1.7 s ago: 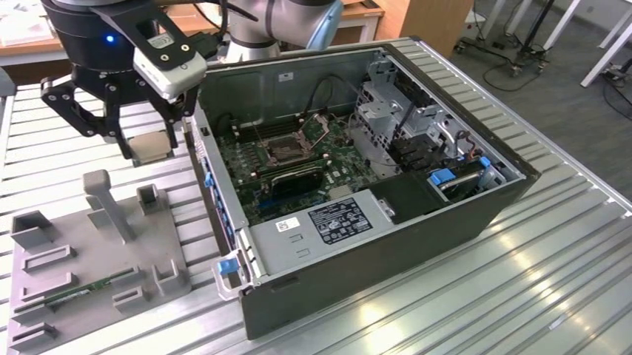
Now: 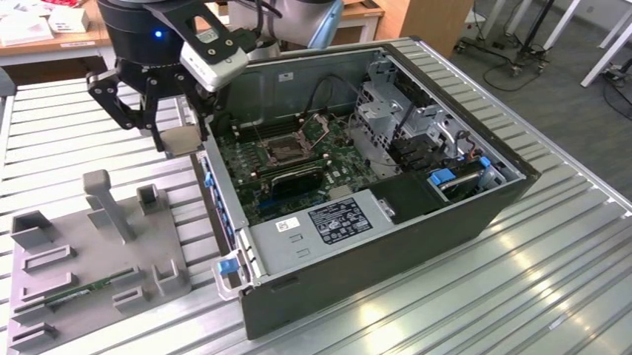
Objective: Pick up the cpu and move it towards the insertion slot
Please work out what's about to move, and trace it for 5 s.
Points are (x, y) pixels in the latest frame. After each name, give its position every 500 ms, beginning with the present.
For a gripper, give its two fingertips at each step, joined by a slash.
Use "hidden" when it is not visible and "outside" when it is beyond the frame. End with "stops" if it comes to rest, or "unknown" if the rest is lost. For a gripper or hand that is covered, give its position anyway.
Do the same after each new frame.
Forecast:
silver square CPU: (182, 141) (190, 139) (198, 137) (207, 135) (216, 133) (225, 131) (235, 129) (245, 127) (254, 126) (263, 124) (271, 122)
gripper: (249, 187)/(216, 197) (256, 185)/(224, 195) (263, 183)/(232, 193) (270, 181)/(240, 191) (278, 179)/(248, 188) (285, 177)/(256, 186) (293, 175)/(264, 184) (301, 173)/(272, 182) (308, 171)/(280, 179) (315, 169)/(288, 177) (322, 167)/(295, 175)

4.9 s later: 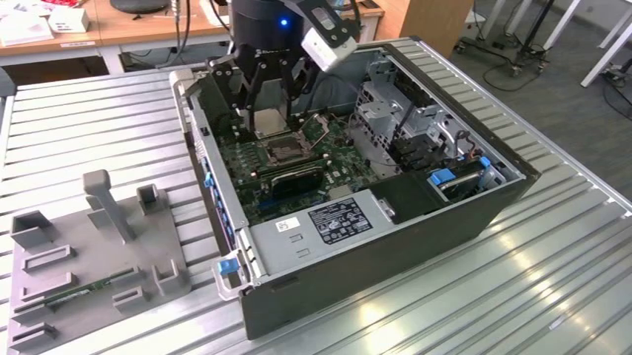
silver square CPU: (270, 122) (276, 121) (281, 120) (281, 120) (281, 120) (281, 119) (279, 117) (277, 114) (275, 110) (272, 106) (269, 102)
gripper: (321, 168)/(294, 176) (327, 166)/(301, 174) (331, 165)/(305, 173) (331, 165)/(305, 173) (331, 165)/(305, 173) (331, 164)/(305, 172) (329, 162)/(303, 170) (326, 159)/(301, 166) (324, 155)/(298, 162) (321, 151)/(296, 158) (318, 147)/(293, 154)

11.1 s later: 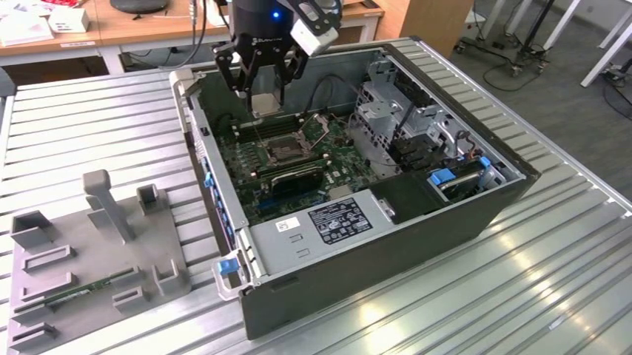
silver square CPU: (265, 105) (265, 106) (265, 107) (265, 108) (266, 109) (275, 109) (283, 109) (291, 109) stops
gripper: (311, 147)/(287, 153) (311, 147)/(287, 154) (311, 147)/(287, 154) (311, 148)/(287, 155) (312, 151)/(288, 157) (318, 151)/(295, 157) (327, 150)/(304, 156) (333, 149)/(311, 155) (331, 146)/(309, 152) stops

